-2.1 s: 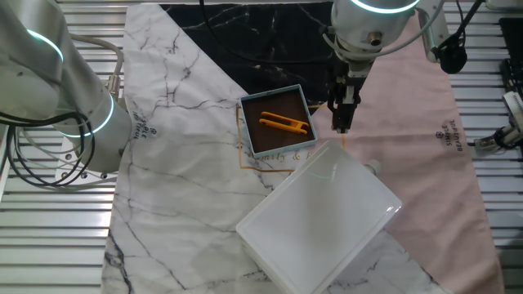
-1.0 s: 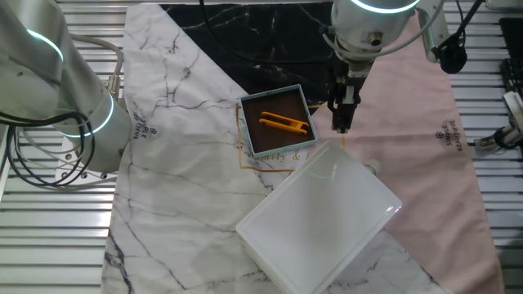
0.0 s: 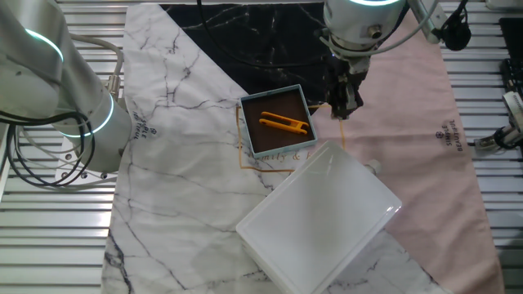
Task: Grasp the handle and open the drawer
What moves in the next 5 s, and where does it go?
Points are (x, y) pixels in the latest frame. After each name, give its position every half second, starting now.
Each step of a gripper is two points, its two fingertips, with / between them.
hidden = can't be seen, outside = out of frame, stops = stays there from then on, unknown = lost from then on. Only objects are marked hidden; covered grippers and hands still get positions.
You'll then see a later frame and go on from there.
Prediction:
gripper: (330, 100)/(337, 117) (333, 108)/(334, 109) (333, 108)/(333, 108) (334, 108)/(334, 108) (333, 108)/(333, 108) (334, 109)/(334, 109) (334, 108)/(334, 108) (345, 108)/(345, 108) (354, 118)/(354, 118) (365, 132)/(365, 132) (377, 136)/(377, 136)

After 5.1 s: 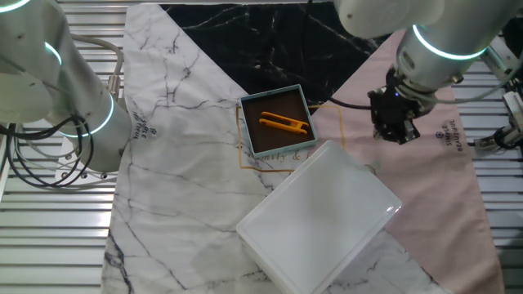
gripper: (377, 138)/(377, 138) (380, 144)/(380, 144) (378, 154)/(378, 154) (379, 159)/(379, 159) stops

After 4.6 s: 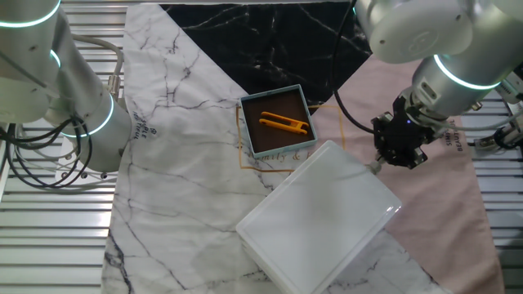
gripper: (380, 161)/(380, 161) (380, 163)/(380, 163) (379, 163)/(379, 163) (379, 165)/(379, 165) (375, 163)/(382, 170) (371, 161)/(383, 174) (374, 165)/(380, 172) (370, 164)/(382, 177) (369, 164)/(381, 178) (366, 168)/(378, 181) (366, 169)/(379, 182)

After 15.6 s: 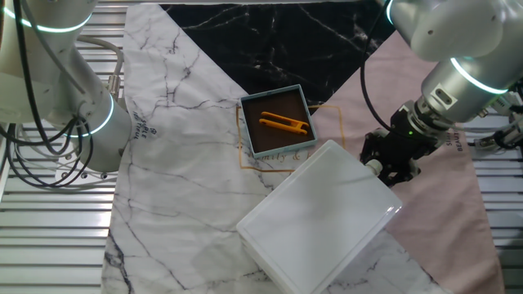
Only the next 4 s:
white plastic drawer: (315, 221) (317, 220) (319, 218) (320, 217) (322, 216) (323, 214) stops
gripper: (363, 177)/(370, 184) (365, 176)/(371, 183) (367, 174)/(373, 181) (368, 172)/(375, 180) (370, 171)/(376, 178) (372, 168)/(378, 175) stops

